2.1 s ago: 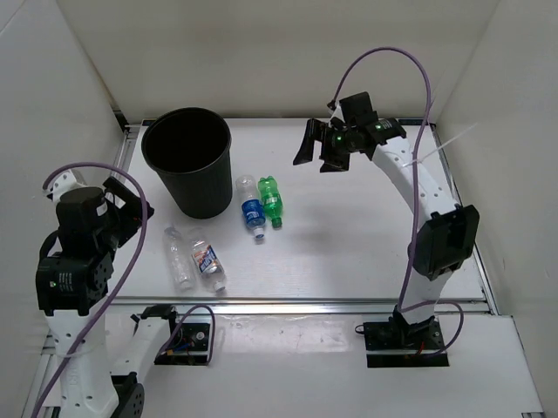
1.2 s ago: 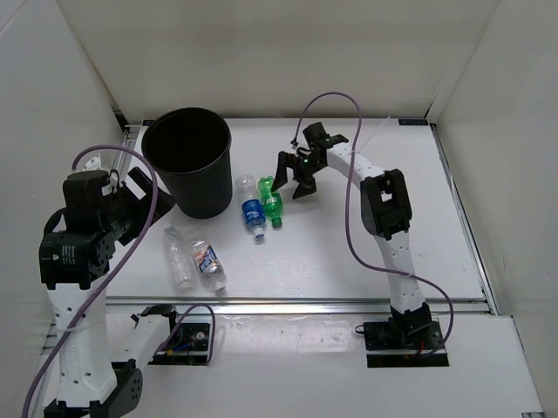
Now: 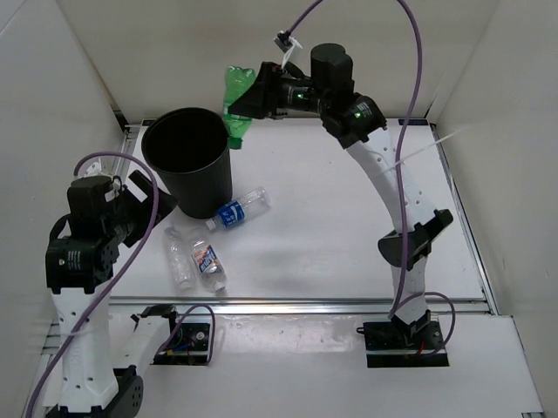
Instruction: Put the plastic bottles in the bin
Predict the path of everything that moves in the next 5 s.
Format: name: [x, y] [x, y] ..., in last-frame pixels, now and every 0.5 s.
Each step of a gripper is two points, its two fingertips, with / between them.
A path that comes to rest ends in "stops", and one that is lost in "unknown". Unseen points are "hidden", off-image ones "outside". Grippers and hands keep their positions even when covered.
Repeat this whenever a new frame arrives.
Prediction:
green plastic bottle: [238, 105] [206, 128] hidden hidden hidden hidden hidden hidden hidden hidden hidden
clear bottle with blue label: [240, 210] [241, 218] [241, 216] [241, 215] [241, 215] [241, 217] [240, 225] [239, 228] [244, 229] [251, 228] [228, 178]
robot's left gripper: [150, 221]/[175, 199] [146, 220]/[173, 199] [144, 222]/[171, 201] [142, 227]/[169, 206] [143, 233]/[170, 212] [144, 240]/[172, 218] [144, 240]/[172, 219] [145, 240]/[173, 220] [144, 241]/[172, 220] [140, 246]/[167, 222] [139, 249]/[165, 224]
robot's right gripper: [229, 109]/[242, 109] [199, 127]/[211, 131] [214, 114]/[235, 118] [263, 171]/[283, 169] [248, 185]/[266, 182] [246, 200]/[262, 199] [255, 228]/[270, 224] [246, 224]/[260, 215] [247, 236]/[260, 230] [270, 253]/[279, 249] [225, 165]/[235, 158]

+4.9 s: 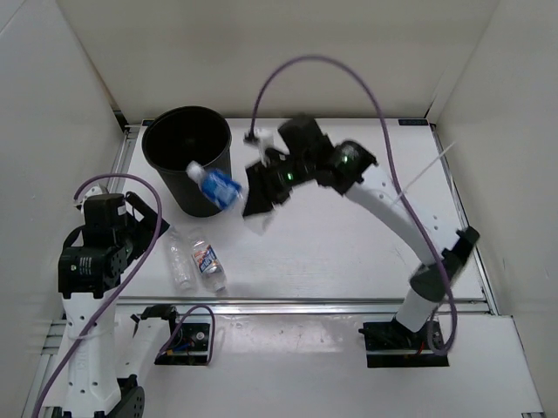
clear bottle with blue label: [232, 197] [213, 132] [198, 112] [190, 94] [177, 132] [194, 165] [194, 165] [194, 165] [194, 165] [191, 165] [187, 165]
clear unlabeled bottle: [179, 258] [179, 258] [179, 258] [179, 258] [179, 258] [179, 258] [178, 258] [173, 245] [163, 141] [175, 131] [194, 148]
robot's left gripper: [137, 247]/[163, 223] [143, 246]/[169, 223] [143, 248]/[170, 225] [143, 243]/[170, 221] [147, 247]/[173, 224] [166, 270]/[189, 249] [170, 276]/[190, 254] [170, 263]/[181, 249] [135, 133]/[147, 115] [165, 146]/[188, 123] [181, 233]/[204, 213]
robot's right gripper: [244, 214]/[253, 206] [215, 154]/[225, 151] [202, 134]/[211, 132] [194, 110]/[203, 106] [199, 125]/[221, 117] [247, 94]/[273, 82] [257, 123]/[282, 114] [279, 128]/[303, 122] [288, 152]/[310, 148] [300, 155]/[323, 151] [300, 162]/[322, 158]

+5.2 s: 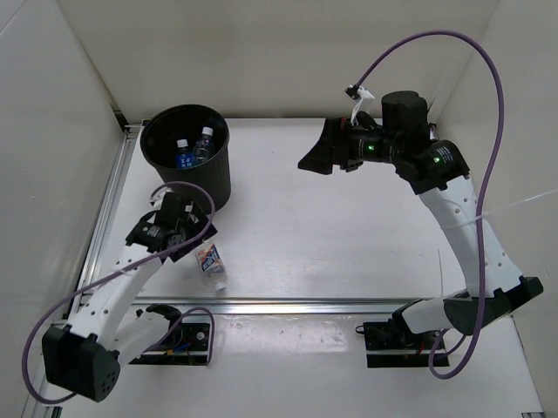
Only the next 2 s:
clear bottle with orange and blue label: [210, 260] [212, 245] [207, 162] [197, 106] [186, 142]
robot's left gripper: [188, 249]/[213, 232] [199, 256]/[218, 247] [202, 132]/[219, 119] [182, 102]/[200, 89] [154, 121]/[180, 103]
robot's right gripper: [299, 163]/[321, 159] [302, 167]/[324, 161] [304, 172]/[326, 166] [305, 171]/[327, 165] [307, 174]/[331, 169]

